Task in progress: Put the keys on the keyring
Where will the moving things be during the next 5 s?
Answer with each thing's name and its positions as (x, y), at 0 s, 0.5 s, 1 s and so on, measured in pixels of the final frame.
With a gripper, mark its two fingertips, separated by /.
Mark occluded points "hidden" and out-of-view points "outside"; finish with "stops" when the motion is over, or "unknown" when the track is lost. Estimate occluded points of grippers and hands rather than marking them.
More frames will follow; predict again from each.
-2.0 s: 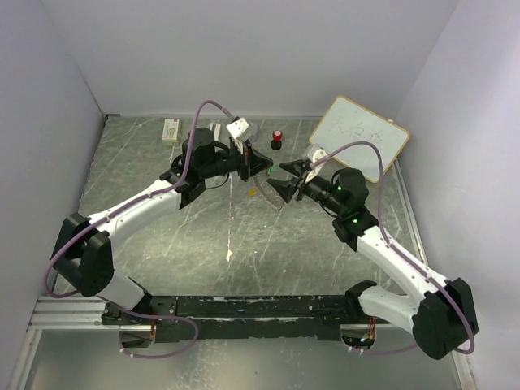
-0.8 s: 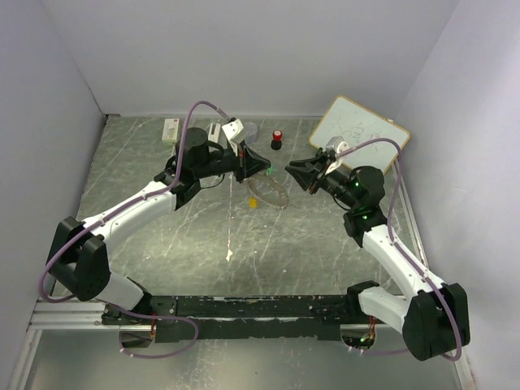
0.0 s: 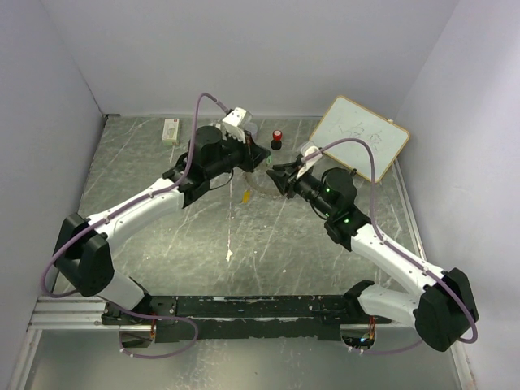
key with green tag: (268, 160) (265, 161) hidden hidden hidden hidden hidden hidden (260, 168) (260, 172) (263, 174)
key with yellow tag: (245, 196) (248, 194) (251, 192) (249, 195) (250, 194) hidden hidden hidden (263, 209) (265, 207) (271, 209)
robot's right gripper: (267, 170)/(272, 166) (268, 161)/(275, 156) (260, 163)/(266, 158) (259, 163)/(265, 159) (263, 159)/(264, 159) (274, 157)/(276, 156) (270, 161)/(276, 157) (270, 162)/(282, 154) (275, 166)/(283, 157) (268, 174)/(275, 163) (268, 172)/(272, 165)

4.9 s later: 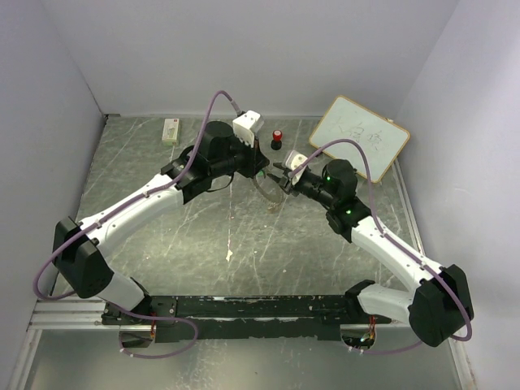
large metal keyring disc: (267, 188) (266, 192) (264, 192) (262, 190) (257, 181) (266, 184) (262, 187) (262, 191) (265, 193) (264, 186) (267, 185)
key with yellow tag: (271, 207) (269, 215) (263, 217) (255, 214) (245, 201) (271, 213) (261, 215) (257, 216) (262, 223) (265, 213) (262, 212)
robot's right gripper: (267, 173)/(272, 165) (268, 169)/(269, 167) (267, 168)/(268, 167) (275, 166)/(276, 165) (289, 158)/(290, 157) (274, 155)/(282, 146) (266, 171)/(274, 161) (266, 171)/(271, 163) (266, 170)/(267, 169) (268, 163)/(269, 162) (276, 160)/(277, 160)

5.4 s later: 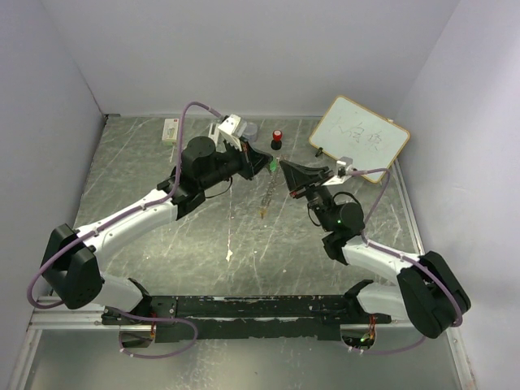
key with green tag: (273, 166) (261, 168) (259, 168) (260, 173) (261, 175) (260, 178) (258, 179) (259, 179) (259, 179) (260, 177) (265, 174)
key with yellow tag: (262, 214) (267, 204) (266, 206) (265, 215) (277, 218) (274, 217) (280, 215) (273, 218) (276, 217) (256, 214) (261, 212)
robot's left gripper: (271, 156)/(271, 156) (264, 156)/(264, 156) (266, 156)/(266, 156) (269, 161)/(269, 161) (271, 165)/(271, 165) (271, 168)/(271, 168) (270, 171)/(270, 171) (271, 169)/(271, 169) (271, 170)/(271, 170) (272, 169)/(272, 169) (272, 164)/(272, 164)
robot's right gripper: (282, 160)/(283, 159) (292, 147)/(298, 144) (275, 145)/(285, 138) (269, 168)/(277, 158) (268, 172)/(273, 164) (265, 174)/(268, 169) (265, 178)/(268, 172) (266, 179)/(269, 173) (265, 179)/(266, 176) (264, 179)/(265, 177) (269, 176)/(269, 175)

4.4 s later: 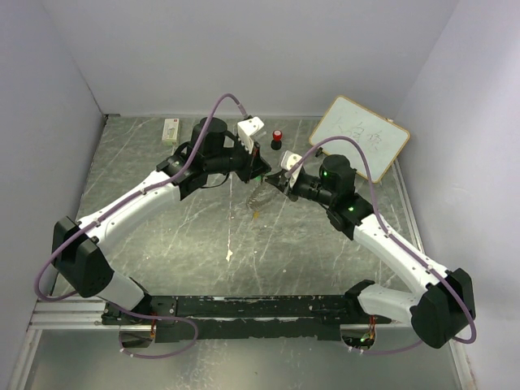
large metal keyring disc: (262, 192) (265, 190) (267, 189) (268, 189) (270, 187) (271, 187) (272, 189) (271, 191) (270, 187) stops
key with green tag: (259, 178) (264, 175) (268, 172) (270, 171) (271, 170) stops
key with yellow tag: (255, 214) (260, 212) (264, 211) (268, 215) (264, 208) (264, 208) (267, 213) (272, 216) (266, 213) stops
robot's left gripper: (272, 169)/(272, 169) (272, 165)/(272, 165) (273, 161)/(273, 161) (276, 161)/(276, 161) (273, 164)/(273, 164) (270, 159)/(270, 159) (272, 159)/(272, 159) (272, 160)/(272, 160) (274, 158)/(274, 158) stops
robot's right gripper: (264, 180)/(265, 178) (268, 177)/(269, 176) (270, 172)/(270, 171) (272, 171)/(272, 169) (276, 169)/(277, 168) (277, 165)/(278, 164) (277, 164)/(278, 163) (276, 162)/(277, 161) (279, 162)/(280, 161) stops

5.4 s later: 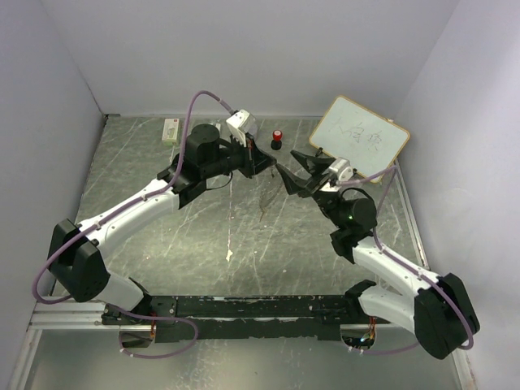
large metal keyring disc: (270, 187) (270, 192) (263, 195) (244, 192) (222, 187) (219, 179) (216, 173) hidden hidden (257, 196) (257, 196)
key with green tag: (271, 169) (264, 176) (259, 178) hidden hidden hidden hidden hidden hidden (270, 210) (273, 215)
key with yellow tag: (262, 214) (271, 217) (259, 207) (250, 202) (237, 202) (234, 194) (232, 188) hidden hidden hidden hidden
robot's left gripper: (276, 160)/(276, 160) (274, 162)/(274, 162) (271, 162)/(271, 162) (247, 168)/(247, 168) (220, 162)/(220, 162) (202, 144)/(202, 144) (219, 156)/(219, 156) (246, 177)/(246, 177) (271, 191)/(271, 191) (278, 198)/(288, 205) (247, 158)/(265, 165)
robot's right gripper: (277, 163)/(291, 150) (287, 160)/(304, 149) (287, 164)/(304, 153) (290, 168)/(307, 157) (291, 171)/(308, 161) (291, 171)/(307, 161) (291, 171)/(308, 161) (293, 172)/(309, 163) (294, 172)/(310, 163) (299, 170)/(319, 161) (313, 157)/(344, 159)

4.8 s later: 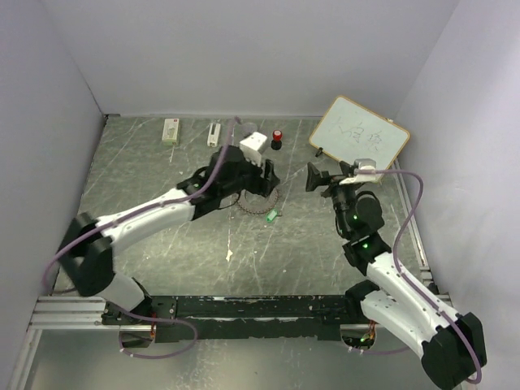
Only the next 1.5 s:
robot's left gripper: (264, 172)/(280, 181) (226, 153)/(247, 159) (215, 153)/(236, 159) (212, 159)/(234, 164)
robot's right gripper: (310, 162)/(341, 160) (322, 162)/(352, 170) (329, 162)/(358, 173) (318, 161)/(346, 170)

